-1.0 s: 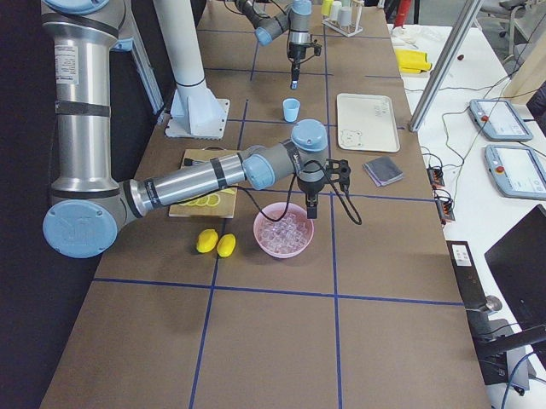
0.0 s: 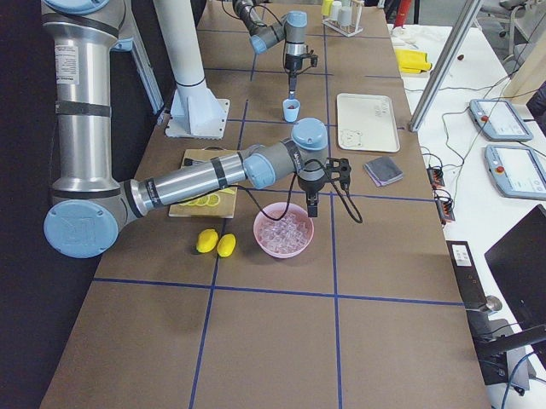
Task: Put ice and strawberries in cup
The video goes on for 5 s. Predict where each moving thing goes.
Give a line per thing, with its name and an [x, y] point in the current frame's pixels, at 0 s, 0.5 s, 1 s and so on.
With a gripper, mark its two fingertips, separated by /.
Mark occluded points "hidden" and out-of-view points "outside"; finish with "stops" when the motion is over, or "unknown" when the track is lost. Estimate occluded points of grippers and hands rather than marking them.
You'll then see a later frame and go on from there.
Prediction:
robot's left gripper: [289, 97]/[289, 101] [295, 86]/[295, 91] [305, 57]/[302, 63] [312, 23]/[306, 31] outside/[301, 1] outside outside/[287, 1] outside/[285, 1] outside outside outside
robot's right gripper: [312, 190]/[313, 214] [313, 192]/[314, 216] [316, 212]/[319, 238] [314, 238]/[320, 264] [310, 247]/[317, 274] [312, 248]/[318, 276] [310, 242]/[317, 271] stops

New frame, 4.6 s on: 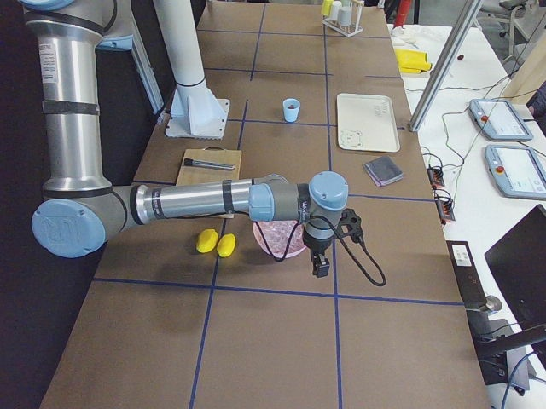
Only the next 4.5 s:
robot's right gripper: [308, 245]/[316, 272] [309, 245]/[317, 273] [307, 247]/[315, 275] [301, 251]/[307, 279] stops

